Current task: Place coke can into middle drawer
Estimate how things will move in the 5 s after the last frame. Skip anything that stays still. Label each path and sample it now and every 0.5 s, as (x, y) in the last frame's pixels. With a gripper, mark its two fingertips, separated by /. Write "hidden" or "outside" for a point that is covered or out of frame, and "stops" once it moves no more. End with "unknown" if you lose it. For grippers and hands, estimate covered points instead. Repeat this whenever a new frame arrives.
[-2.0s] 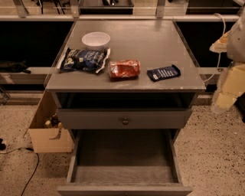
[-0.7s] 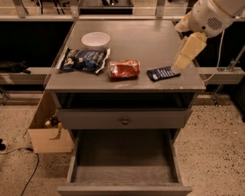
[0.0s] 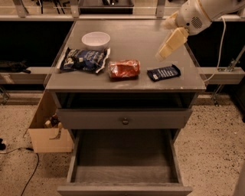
robot gripper: (158, 59)/(162, 25) (156, 59)/(162, 26) (147, 61)/(163, 28) (137, 65)/(156, 36) (136, 54)/(155, 26) (134, 57)/(154, 28) (134, 61)/(154, 32) (129, 65)/(147, 35) (124, 69)/(141, 39) (125, 79)/(142, 48) (125, 78)/(138, 55)

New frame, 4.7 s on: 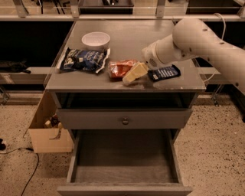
red coke can: (124, 69) (123, 66) (122, 65) (121, 65) (120, 65) (130, 58) (141, 56) (151, 61) (157, 78) (158, 84) (155, 97)
robot gripper: (124, 82)/(141, 52) (125, 77)/(137, 57) (125, 75)/(135, 59) (125, 75)/(134, 60) (125, 75)/(134, 60) (137, 69)/(145, 54) (149, 67)/(157, 50) (159, 73)/(169, 55) (165, 91)/(176, 72) (166, 97)/(176, 77) (163, 109)/(173, 91)

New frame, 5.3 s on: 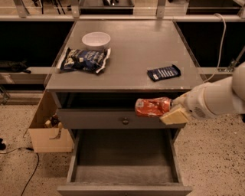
red coke can: (153, 108) (151, 109) (150, 118) (148, 131) (146, 144) (140, 147) (136, 147) (136, 151) (136, 153) (135, 154) (135, 155)
robot gripper: (161, 119)/(170, 103) (158, 120)/(168, 105) (156, 129)/(165, 115) (154, 141)/(162, 129) (151, 154)/(160, 143) (145, 156)/(153, 145) (140, 156)/(149, 146) (141, 160)/(148, 150) (141, 163)/(148, 152) (140, 164)/(147, 154) (140, 165)/(146, 155)

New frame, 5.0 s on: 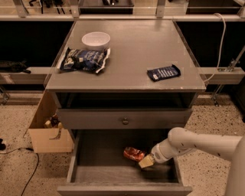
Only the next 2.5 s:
robot gripper: (140, 165)/(146, 155) (137, 168)/(144, 158) (137, 168)/(144, 158) (136, 169)/(144, 157) (134, 171)/(144, 154) (132, 173)/(145, 153)

